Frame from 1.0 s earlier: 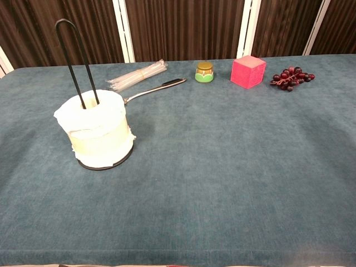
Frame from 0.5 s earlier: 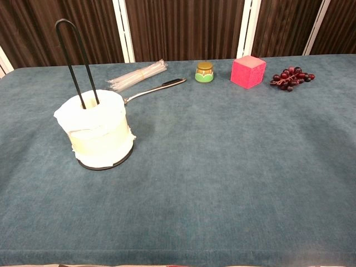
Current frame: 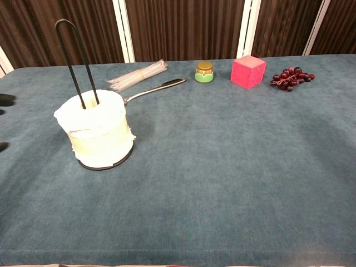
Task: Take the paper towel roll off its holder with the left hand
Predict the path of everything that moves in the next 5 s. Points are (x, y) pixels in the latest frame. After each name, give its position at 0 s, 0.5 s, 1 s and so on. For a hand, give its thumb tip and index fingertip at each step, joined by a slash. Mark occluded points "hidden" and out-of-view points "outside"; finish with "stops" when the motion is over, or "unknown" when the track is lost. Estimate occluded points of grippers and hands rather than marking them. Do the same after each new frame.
white paper towel roll: (97, 129) (97, 129) (107, 129) (104, 115) (83, 65) (65, 20) hidden (2, 134) (2, 147) (3, 160) (3, 163)
black wire towel holder: (92, 102) (92, 102) (101, 102) (102, 103) (95, 100) (92, 97) stops
left robot hand: (8, 145)/(15, 98) (77, 137)/(80, 92) (95, 130)/(93, 88) (94, 108)/(94, 74) (85, 88)/(86, 55) outside outside outside outside outside outside

